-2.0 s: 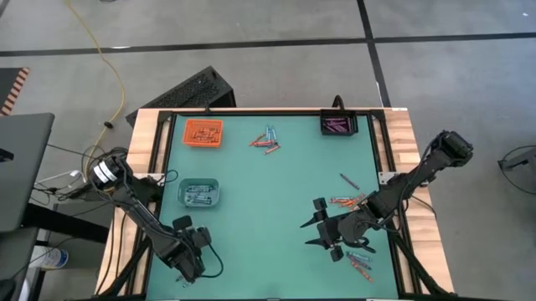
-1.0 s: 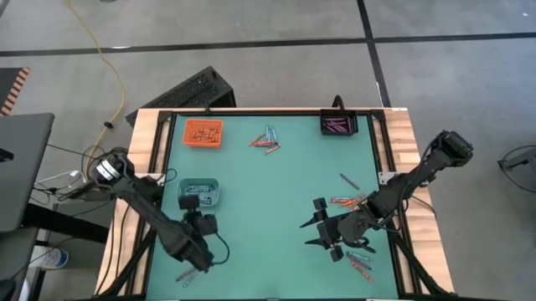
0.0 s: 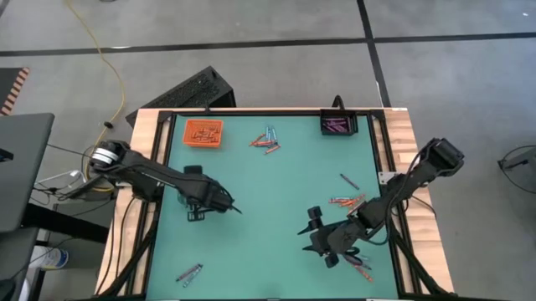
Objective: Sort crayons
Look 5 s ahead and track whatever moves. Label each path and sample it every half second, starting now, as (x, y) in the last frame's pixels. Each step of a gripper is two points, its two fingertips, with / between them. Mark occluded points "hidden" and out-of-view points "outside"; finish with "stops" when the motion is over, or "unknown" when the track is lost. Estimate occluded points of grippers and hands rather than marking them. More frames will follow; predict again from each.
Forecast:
robot's left gripper: (189, 191)/(189, 191) (191, 185)/(193, 192) (196, 215)/(198, 223) (191, 246)/(192, 254) (191, 266)/(193, 274) (185, 267)/(188, 274) (182, 262)/(185, 268) (185, 256)/(185, 256) (204, 242)/(204, 242) (201, 245)/(202, 249) (196, 246)/(199, 253)
robot's right gripper: (303, 249)/(299, 235) (300, 251)/(295, 238) (299, 252)/(295, 238) (303, 260)/(297, 246) (308, 270)/(302, 256) (307, 270)/(301, 255) (307, 270)/(301, 256) (307, 270)/(301, 256) (303, 257)/(299, 243) (303, 257)/(299, 243) (306, 262)/(302, 248)

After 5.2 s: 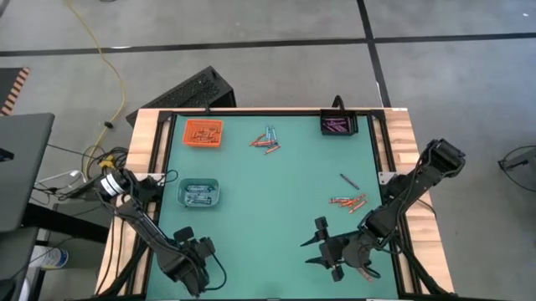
purple crayon: hidden hidden hidden (248, 238) (276, 251) (292, 253) (288, 246) (283, 239) (279, 232) (278, 171) (298, 143)
robot's left gripper: (195, 247)/(198, 254) (198, 249)/(198, 249) (213, 241)/(213, 241) (249, 238)/(249, 238) (277, 248)/(277, 248) (294, 251)/(294, 251) (299, 248)/(299, 248) (299, 248)/(299, 249) (277, 229)/(278, 240) (261, 211)/(263, 220) (272, 209)/(273, 218)
robot's right gripper: (306, 262)/(302, 247) (306, 262)/(301, 247) (300, 258)/(297, 243) (292, 260)/(288, 244) (291, 263)/(284, 247) (290, 260)/(283, 244) (287, 255)/(285, 247) (286, 249)/(286, 249) (278, 231)/(278, 231) (278, 172)/(278, 172) (313, 133)/(313, 133)

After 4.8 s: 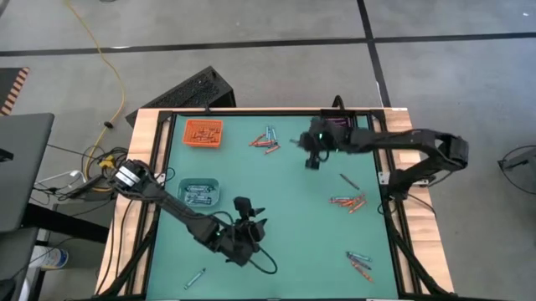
purple crayon: (298, 143) hidden hidden (335, 125) hidden hidden hidden (336, 125) stops
robot's left gripper: (266, 209)/(268, 218) (277, 206)/(278, 215) (284, 205)/(284, 215) (284, 206)/(284, 216) (282, 206)/(282, 215) (282, 210)/(282, 220) (274, 212)/(273, 221) (247, 223)/(246, 233) (232, 246)/(233, 256) (210, 268)/(213, 278) (196, 272)/(200, 281)
robot's right gripper: (298, 145)/(298, 145) (332, 119)/(332, 119) (340, 120)/(340, 120) (342, 125)/(343, 122) (341, 118)/(344, 113) (343, 151)/(346, 146) (331, 187)/(330, 180) (312, 204)/(310, 197) (307, 220)/(304, 212) (311, 242)/(307, 235) (312, 248)/(308, 241)

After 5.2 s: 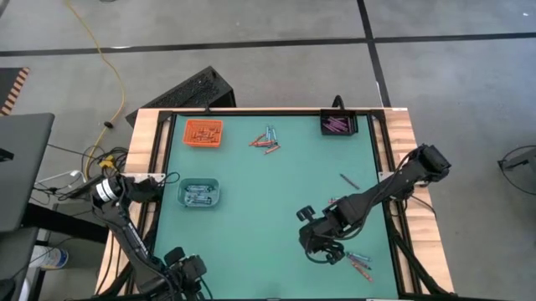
blue crayon: hidden hidden hidden hidden hidden (225, 218) (230, 201) hidden hidden hidden hidden
robot's left gripper: (196, 272)/(200, 281) (197, 271)/(201, 280) (194, 271)/(199, 279) (199, 271)/(199, 272) (204, 241)/(204, 241) (222, 210)/(222, 210) (228, 187)/(228, 187) (211, 183)/(211, 183) (195, 192)/(195, 192) (199, 191)/(199, 193) (198, 192)/(200, 197)
robot's right gripper: (312, 248)/(307, 241) (312, 252)/(307, 245) (312, 257)/(307, 250) (311, 258)/(306, 251) (311, 258)/(306, 251) (313, 261)/(308, 254) (317, 266)/(312, 259) (317, 266)/(312, 259) (314, 262)/(309, 255) (319, 247)/(316, 240) (323, 243)/(320, 235)

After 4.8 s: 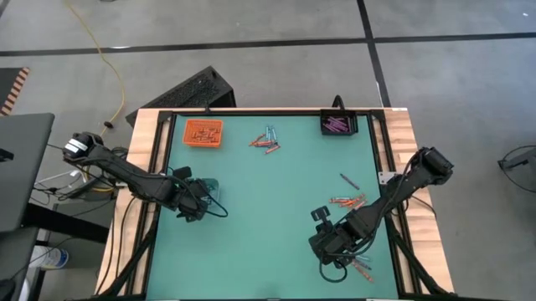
robot's left gripper: (199, 190)/(200, 195) (213, 197)/(214, 202) (249, 218)/(249, 225) (271, 232)/(269, 238) (274, 244)/(272, 250) stops
robot's right gripper: (322, 244)/(318, 237) (334, 232)/(331, 225) (337, 201)/(337, 194) (345, 181)/(347, 176) (348, 178)/(351, 174) (349, 182)/(352, 178) (347, 180)/(347, 180) (341, 173)/(341, 173) (333, 139)/(333, 139) (339, 113)/(339, 113) (338, 121)/(338, 121)

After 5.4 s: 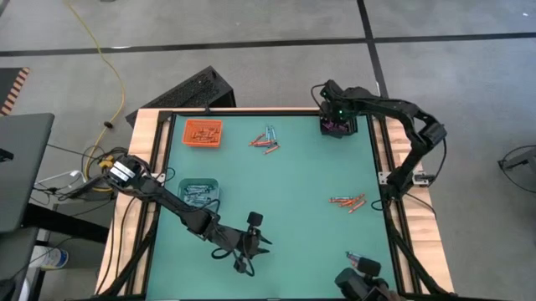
robot's right gripper: (336, 121)/(336, 120) (336, 123)/(337, 118) (340, 126)/(343, 121) (338, 172)/(341, 167) (347, 221)/(350, 215) (360, 247)/(362, 240) (370, 265)/(372, 258) (363, 259)/(365, 253) (362, 257)/(364, 250) (363, 258)/(365, 252) (364, 254)/(364, 253)

